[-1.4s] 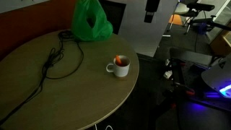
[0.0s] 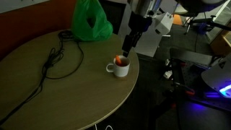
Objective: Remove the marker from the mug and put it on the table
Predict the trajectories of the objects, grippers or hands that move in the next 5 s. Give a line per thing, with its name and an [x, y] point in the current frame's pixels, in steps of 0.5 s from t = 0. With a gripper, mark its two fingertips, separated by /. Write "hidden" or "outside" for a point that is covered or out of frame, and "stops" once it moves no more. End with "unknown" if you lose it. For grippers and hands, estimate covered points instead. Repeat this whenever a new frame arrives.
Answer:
orange marker: [120, 62] [120, 62] [120, 62] [120, 62] [120, 62] [120, 63] [120, 63] [123, 55] [124, 45] [120, 47] [112, 51]
gripper: [132, 46]/[125, 55] [130, 49]/[123, 58] [130, 53]/[125, 60] [125, 58]/[122, 62] [123, 61]/[119, 65] [121, 61]/[118, 65] [118, 62]/[117, 64] [119, 50]/[118, 52] [123, 37]/[121, 38] [118, 44]/[117, 46] [108, 48]/[108, 51]

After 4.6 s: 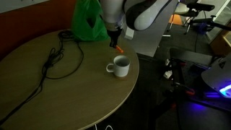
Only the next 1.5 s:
orange marker: [118, 48] [110, 51] [106, 51] [104, 46]
gripper: [115, 45]/[115, 47] [108, 48]/[107, 51] [108, 43]/[105, 52] [117, 37]/[110, 45]

